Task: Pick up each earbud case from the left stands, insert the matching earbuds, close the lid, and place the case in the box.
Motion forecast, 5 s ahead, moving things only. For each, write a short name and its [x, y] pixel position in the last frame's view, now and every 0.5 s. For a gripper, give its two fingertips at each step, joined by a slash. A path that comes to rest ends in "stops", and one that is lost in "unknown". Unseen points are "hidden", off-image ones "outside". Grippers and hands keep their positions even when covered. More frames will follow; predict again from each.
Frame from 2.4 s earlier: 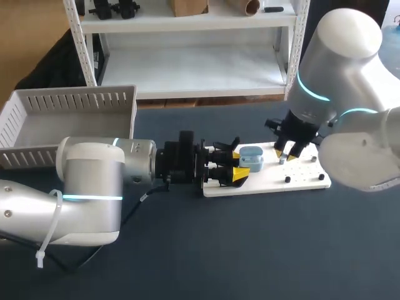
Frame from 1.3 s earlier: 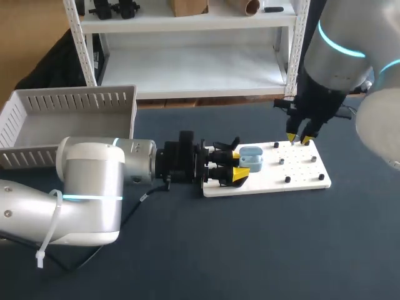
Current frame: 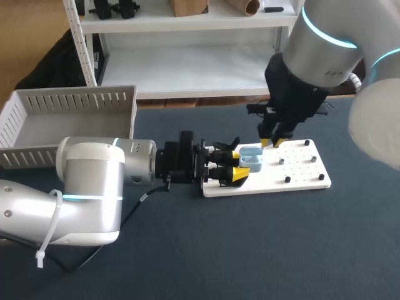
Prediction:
light blue earbud: [269, 143] [261, 146] [253, 150] [245, 153] [245, 153] [245, 152] [247, 152] [248, 152] stops
robot's right gripper: [266, 144]/[274, 144] [246, 152]/[254, 151] [242, 152]/[250, 152] [241, 152]/[249, 152] [242, 152]/[249, 152] [242, 152]/[249, 152] [243, 151]/[251, 151] [245, 152]/[252, 152] [245, 153]/[252, 153] stops

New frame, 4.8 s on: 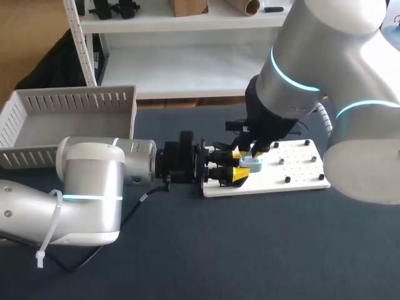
robot's right gripper: [246, 154]/[253, 154] [246, 155]/[253, 155] [246, 155]/[253, 155] [245, 156]/[253, 156] [245, 157]/[253, 157] [245, 156]/[252, 156] [245, 157]/[252, 157] [243, 156]/[253, 156] [242, 144]/[265, 147] [246, 135]/[285, 141] [255, 143]/[294, 148]

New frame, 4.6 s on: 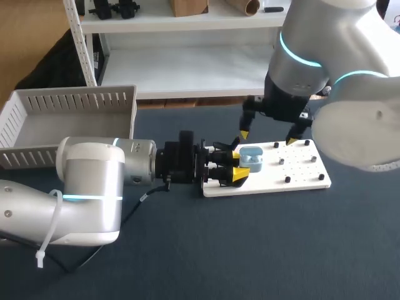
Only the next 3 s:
light blue earbud case: [251, 160] [251, 160] [251, 162] [237, 151] [195, 128] [141, 120] [111, 112]
robot's left gripper: [248, 161]/[249, 169] [248, 161]/[249, 169] [248, 161]/[249, 169] [236, 152]/[237, 160] [191, 127]/[193, 135] [137, 121]/[140, 127] [106, 115]/[111, 120]
robot's right gripper: [248, 136]/[287, 142] [255, 145]/[294, 149] [253, 139]/[293, 145] [276, 133]/[315, 139] [279, 136]/[319, 141] stops

